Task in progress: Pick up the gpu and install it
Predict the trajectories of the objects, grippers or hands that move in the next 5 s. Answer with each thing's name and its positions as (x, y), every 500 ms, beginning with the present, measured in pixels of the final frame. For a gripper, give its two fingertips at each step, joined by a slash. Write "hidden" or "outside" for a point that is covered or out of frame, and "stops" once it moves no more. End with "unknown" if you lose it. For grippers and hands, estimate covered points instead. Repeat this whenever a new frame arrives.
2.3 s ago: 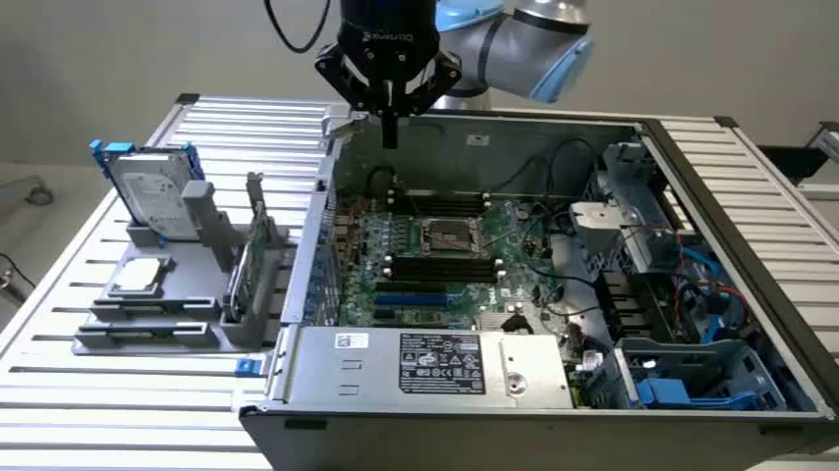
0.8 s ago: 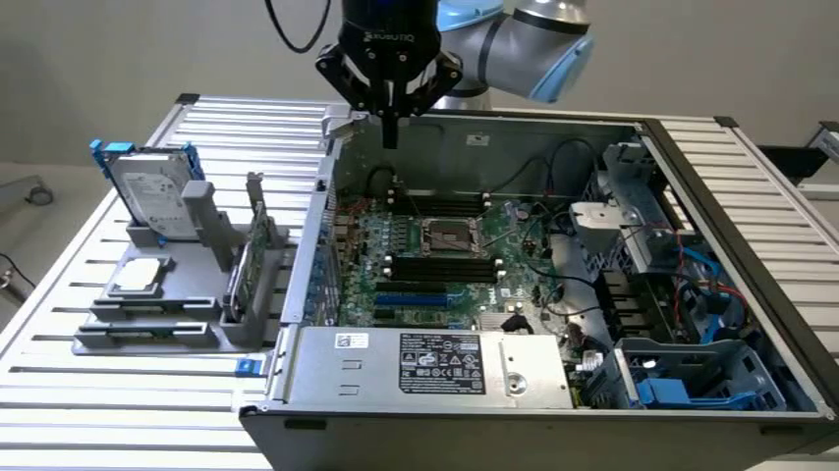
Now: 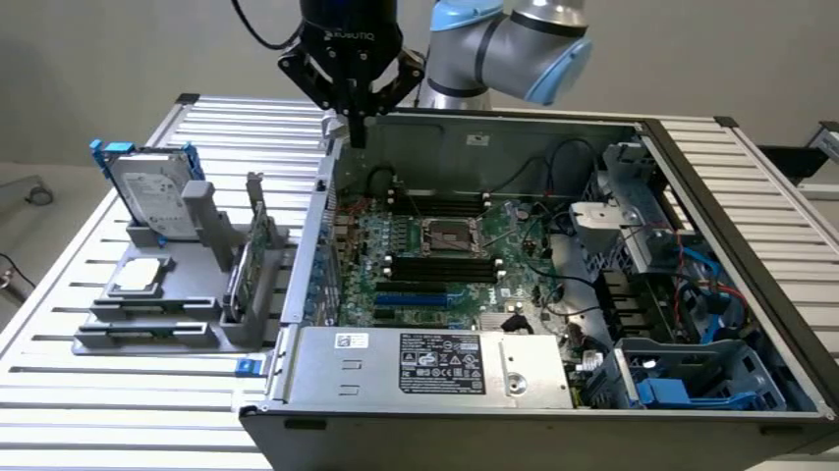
gripper: (356, 141)/(355, 141) (334, 141)/(333, 141) (311, 141)/(311, 141) (289, 141)/(289, 141) (268, 141)/(267, 141) (246, 142)/(246, 142) (231, 144)/(231, 143) (223, 146)/(223, 146) stops

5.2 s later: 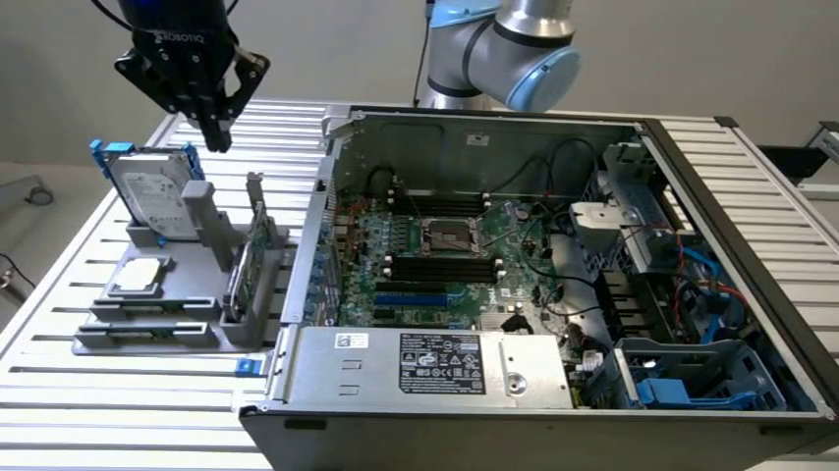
gripper: (221, 147)/(219, 147) (231, 148)/(209, 147) (237, 153)/(205, 151) (238, 162)/(207, 161) (239, 172)/(208, 170) (240, 181)/(209, 180) (240, 192)/(209, 192) (240, 203)/(209, 203) (240, 214)/(209, 214) (242, 223)/(210, 223) (242, 228)/(211, 228)

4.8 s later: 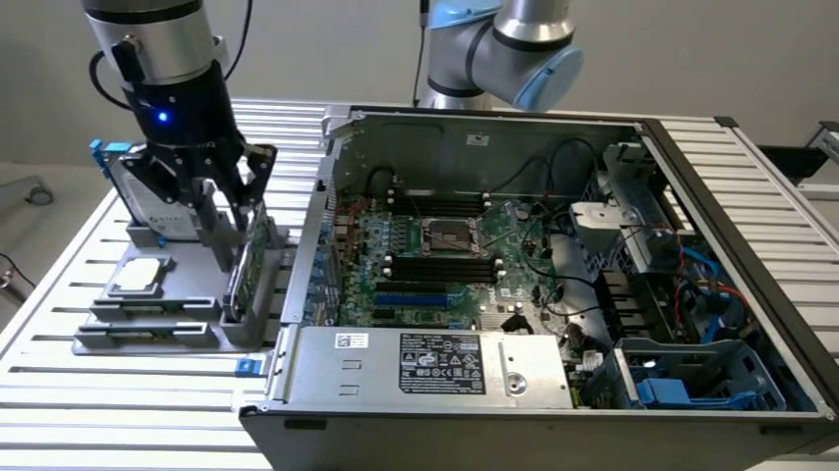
gripper: (242, 226)/(211, 226) (242, 231)/(212, 231) (244, 236)/(214, 236) (246, 240)/(217, 241) (248, 245)/(219, 245) (251, 249)/(222, 249) (253, 254)/(225, 255) (255, 259)/(227, 259) stops

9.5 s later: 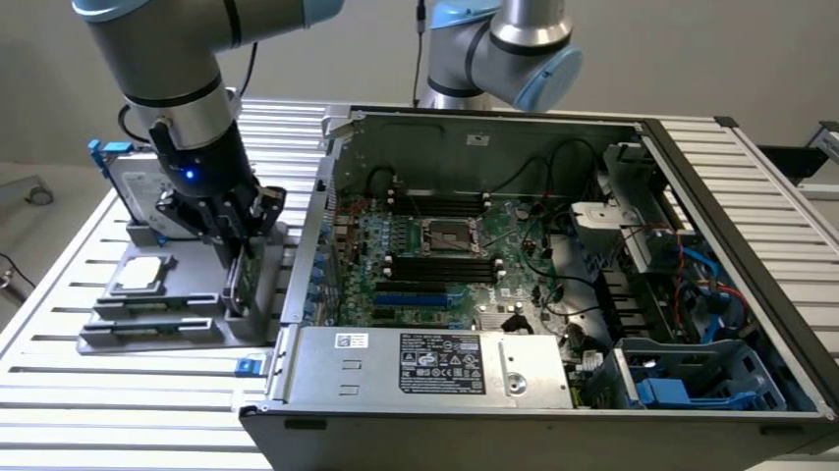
graphics card: (245, 260) (244, 254) (243, 248) (241, 242) (239, 232) (236, 220) (234, 209) (241, 191) (253, 178) (268, 163) (286, 147)
gripper: (251, 253)/(237, 253) (250, 245)/(236, 246) (248, 239)/(234, 239) (246, 231)/(232, 232) (243, 221)/(228, 221) (238, 206)/(223, 207) (235, 191)/(219, 192) (244, 175)/(228, 176) (257, 158)/(240, 158) (273, 140)/(256, 140) (293, 120)/(274, 119)

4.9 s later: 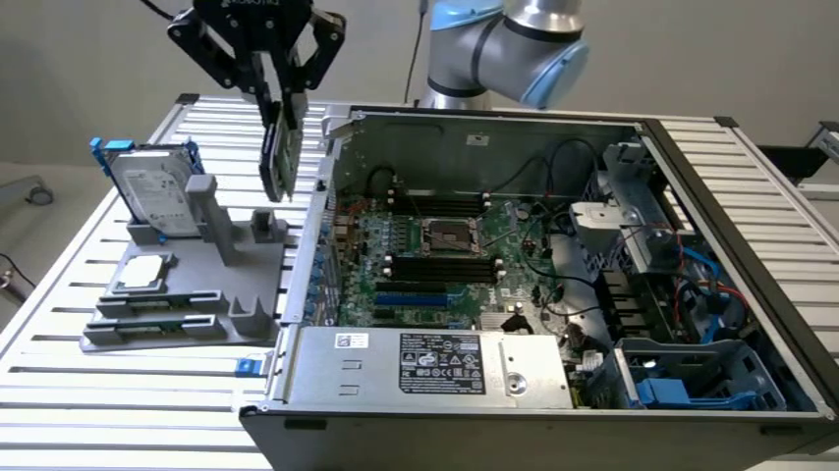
graphics card: (282, 149) (304, 140) (328, 143) (353, 149) (379, 156) (404, 163) (425, 170) (437, 176) (450, 182) (460, 187) (469, 193)
gripper: (288, 124)/(270, 124) (310, 110)/(291, 110) (335, 113)/(316, 112) (360, 121)/(342, 121) (384, 130)/(367, 130) (408, 137)/(391, 137) (432, 144)/(414, 143) (446, 150)/(429, 149) (454, 157)/(437, 157) (466, 165)/(450, 165) (475, 171)/(459, 171)

